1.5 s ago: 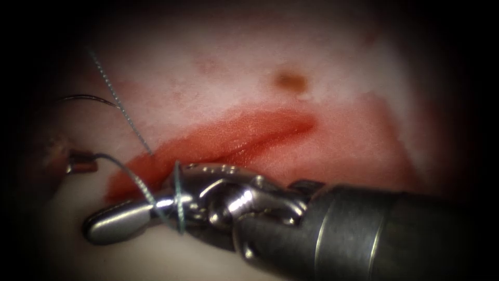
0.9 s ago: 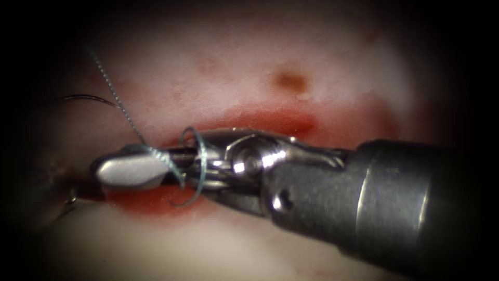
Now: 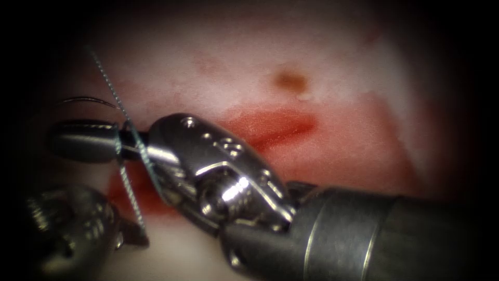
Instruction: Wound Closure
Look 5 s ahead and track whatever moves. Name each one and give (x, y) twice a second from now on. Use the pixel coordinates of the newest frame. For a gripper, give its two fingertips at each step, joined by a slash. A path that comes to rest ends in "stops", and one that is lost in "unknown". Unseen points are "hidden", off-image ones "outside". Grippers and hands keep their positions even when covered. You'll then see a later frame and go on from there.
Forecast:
blue-green suture thread: (134, 155) (135, 155) (136, 156) (140, 154) (142, 165) (142, 162) (140, 172) (137, 183) (136, 189) stops
left gripper: (148, 239)/(146, 245) (137, 250)/(134, 256) (125, 261)/(122, 267) (116, 272)/(113, 278) (111, 265)/(108, 271) (106, 267)/(103, 273) (67, 264)/(64, 269) (39, 247)/(37, 253) (23, 230)/(21, 236) (16, 221)/(14, 227) (16, 216)/(14, 221)
right gripper: (50, 144)/(51, 136) (65, 142)/(74, 127) (81, 140)/(96, 117) (107, 121)/(112, 112) (90, 157)/(128, 103) (97, 143)/(125, 106) (105, 152)/(130, 118) (104, 167)/(131, 131) (100, 178)/(130, 137) (98, 180)/(129, 137) (95, 180)/(127, 136)

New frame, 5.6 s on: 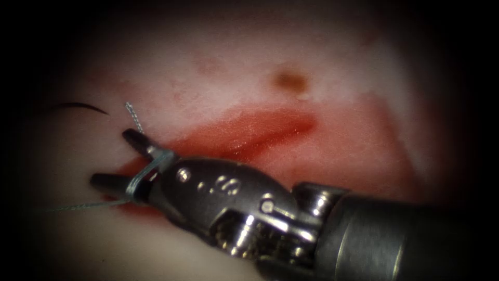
blue-green suture thread: (133, 187) (136, 187) (140, 187) (143, 187) (144, 185) (145, 177) (145, 173) (143, 171) (140, 168) (143, 167) (143, 176)
left gripper: (16, 209)/(14, 215) outside outside outside outside (29, 206)/(28, 212) (27, 208)/(26, 214) (27, 213)/(26, 218) (27, 217)/(26, 222) (29, 215)/(27, 220) (25, 197)/(23, 202)
right gripper: (91, 180)/(125, 133) (98, 179)/(129, 137) (106, 179)/(134, 140) (111, 178)/(137, 143) (111, 176)/(137, 141) (114, 168)/(139, 133) (117, 160)/(141, 126) (115, 153)/(140, 122) (113, 147)/(140, 119) (123, 133)/(137, 119) (128, 150)/(135, 140)

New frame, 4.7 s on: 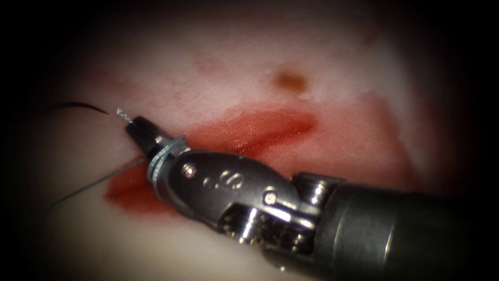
blue-green suture thread: (143, 167) (142, 183) (144, 171) (145, 162) (145, 153) (147, 145) stops
left gripper: (30, 214)/(27, 219) (22, 185)/(20, 190) (44, 133)/(42, 138) (73, 82)/(70, 88) (97, 47)/(95, 52) (100, 37)/(98, 42) (105, 40)/(103, 46) (110, 50)/(109, 55) stops
right gripper: (127, 128)/(136, 119) (129, 165)/(135, 155) (153, 179)/(158, 168) (167, 190)/(172, 179) (169, 194)/(174, 182) (175, 196)/(179, 184) (177, 198)/(182, 186) (174, 201)/(178, 189) stops

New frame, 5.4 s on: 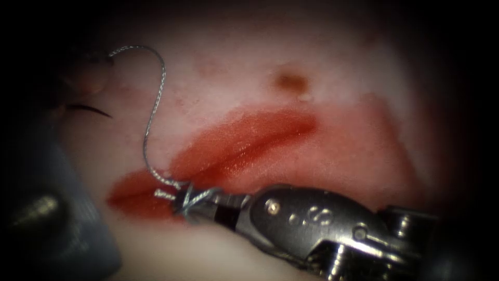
blue-green suture thread: (146, 145) (146, 141) (150, 158) (160, 167) (157, 164) (156, 162) (155, 162) (154, 160) (156, 164) (155, 161) (151, 151)
left gripper: (111, 54)/(110, 59) (110, 37)/(110, 43) (114, 22)/(115, 27) (111, 9)/(115, 13) (114, 3)/(118, 6) outside outside (96, 9)/(98, 13) (93, 20)/(94, 25) (96, 40)/(95, 46) (101, 64)/(98, 70)
right gripper: (173, 202)/(178, 190) (173, 203)/(178, 191) (186, 218)/(191, 207) (229, 261)/(233, 250) (245, 280)/(249, 275) outside outside outside outside outside (232, 212)/(243, 190)

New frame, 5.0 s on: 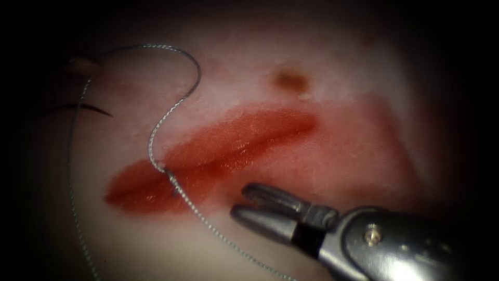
blue-green suture thread: (151, 151) (150, 151) (149, 155) (149, 160) (158, 169) (162, 175) (158, 172) (160, 173) (158, 177) (156, 174) (159, 177)
left gripper: (101, 64)/(98, 70) (107, 93)/(104, 99) (112, 116)/(108, 122) (124, 137)/(120, 144) (152, 176)/(147, 183) (169, 201)/(164, 208) (157, 194)/(152, 201) (159, 194)/(155, 201) (148, 212)/(143, 219) (132, 202)/(127, 208) (133, 185)/(128, 191)
right gripper: (232, 212)/(243, 190) (160, 211)/(165, 201) (186, 180)/(192, 171) (195, 151)/(199, 143) (150, 116)/(152, 110) (121, 107)/(122, 101) (126, 118)/(128, 112) (112, 124)/(114, 117) (81, 110)/(83, 104) (87, 93)/(89, 86) (114, 113)/(117, 109)

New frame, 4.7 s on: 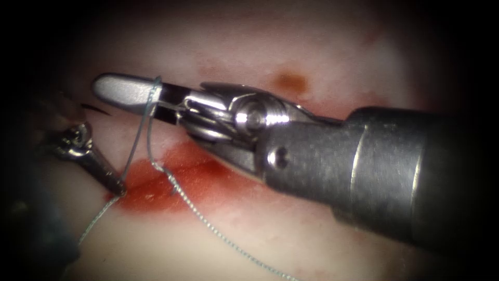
blue-green suture thread: (156, 172) (161, 180) (167, 189) (172, 197) (165, 188) (157, 178) (162, 181) (167, 187) (169, 196) (173, 207) (178, 206)
left gripper: (126, 190)/(122, 196) (137, 182)/(132, 188) (147, 174)/(142, 180) (157, 165)/(153, 173) (147, 187)/(143, 194) (137, 209)/(132, 215) (143, 218)/(138, 223) (150, 220)/(146, 225) (153, 211)/(149, 217) (151, 193)/(146, 198) (139, 184)/(133, 190)
right gripper: (93, 87)/(95, 80) (127, 130)/(132, 128) (162, 174)/(168, 177) (196, 218)/(205, 226) (184, 184)/(189, 186) (171, 150)/(174, 147) (146, 150)/(148, 144) (127, 164)/(128, 158) (126, 193)/(125, 187) (134, 231)/(133, 224) (166, 226)/(172, 228)

